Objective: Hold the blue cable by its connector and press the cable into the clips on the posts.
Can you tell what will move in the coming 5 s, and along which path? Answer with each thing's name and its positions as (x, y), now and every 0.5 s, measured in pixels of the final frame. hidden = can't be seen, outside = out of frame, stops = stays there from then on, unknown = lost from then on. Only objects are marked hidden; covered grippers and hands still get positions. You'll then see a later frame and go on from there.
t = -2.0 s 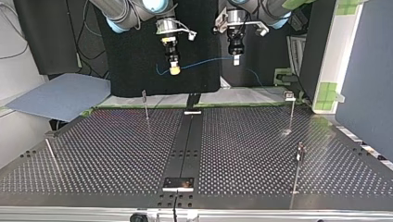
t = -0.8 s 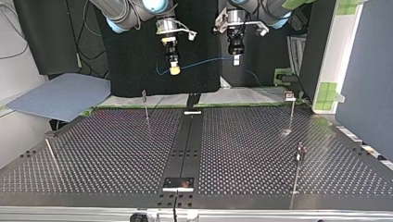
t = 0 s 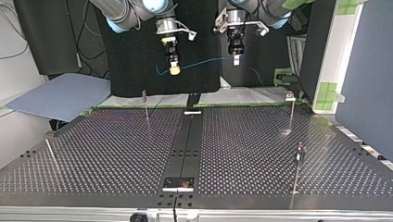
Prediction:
blue cable: (220, 60) (220, 60) (220, 60) (220, 60) (220, 60) (220, 60) (220, 60) (220, 60) (220, 59) (223, 54) (225, 54)
robot's left gripper: (236, 64) (236, 64) (236, 64) (236, 64) (236, 64) (236, 64) (236, 64) (236, 64) (236, 64) (239, 54) (239, 53)
robot's right gripper: (176, 70) (176, 70) (176, 70) (176, 70) (176, 70) (176, 70) (176, 70) (176, 70) (176, 70) (185, 65) (186, 61)

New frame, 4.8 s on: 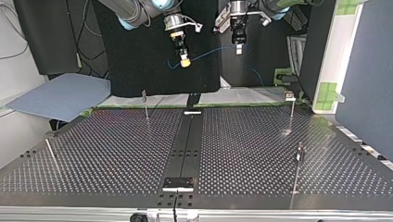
blue cable: (225, 50) (226, 59) (226, 68) (228, 77) (235, 88) (244, 100) (254, 111) (263, 122) (266, 131) (267, 137) (269, 144)
robot's left gripper: (239, 53) (242, 57) (247, 67) (251, 81) (259, 95) (278, 108) (301, 118) (322, 133) (321, 147) (323, 152) (326, 161)
robot's right gripper: (186, 63) (186, 66) (189, 83) (189, 93) (189, 103) (191, 109) (200, 117) (201, 135) (208, 142) (207, 145) (205, 151)

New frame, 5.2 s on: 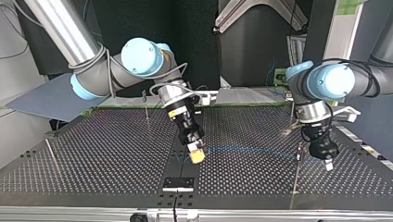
robot's left gripper: (330, 168) (334, 174) (334, 178) (333, 173) (322, 161) (301, 139) (307, 128) (315, 130) (316, 135) stops
robot's right gripper: (200, 154) (197, 158) (200, 163) (201, 171) (202, 170) (202, 168) stops

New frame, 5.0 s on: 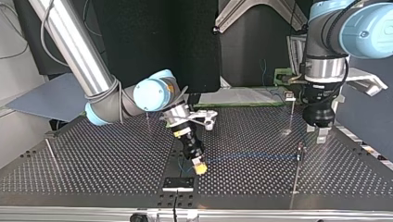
blue cable: (270, 155) (270, 155) (270, 155) (270, 155) (269, 155) (269, 155) (269, 155) (267, 152) (265, 140) (258, 129) (252, 122)
robot's left gripper: (317, 135) (311, 136) (283, 147) (278, 158) (278, 167) (281, 168) (282, 169) (279, 168) (261, 148) (239, 125) (217, 109)
robot's right gripper: (202, 165) (201, 166) (201, 166) (200, 166) (200, 166) (200, 166) (200, 166) (200, 166) (197, 155) (188, 146) (177, 137)

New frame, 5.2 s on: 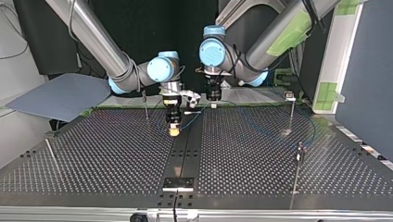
blue cable: (251, 120) (252, 112) (250, 109) (249, 108) (246, 110) (243, 110) (239, 109) (234, 106) (229, 105) (225, 104) (223, 105)
robot's left gripper: (214, 106) (221, 95) (222, 93) (220, 91) (212, 93) (204, 91) (190, 81) (180, 73) (174, 79) (167, 83) (162, 86)
robot's right gripper: (176, 130) (177, 114) (175, 102) (169, 91) (164, 77) (156, 65) (145, 68) (131, 76) (120, 77) (109, 82) (107, 86)

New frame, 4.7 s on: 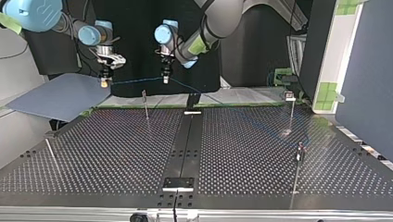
robot's left gripper: (166, 82) (160, 88) (156, 96) (155, 103) (155, 94) (150, 99) (145, 86) (149, 91) (155, 91) (154, 91) (152, 96)
robot's right gripper: (108, 84) (106, 89) (104, 93) (105, 93) (105, 93) stops

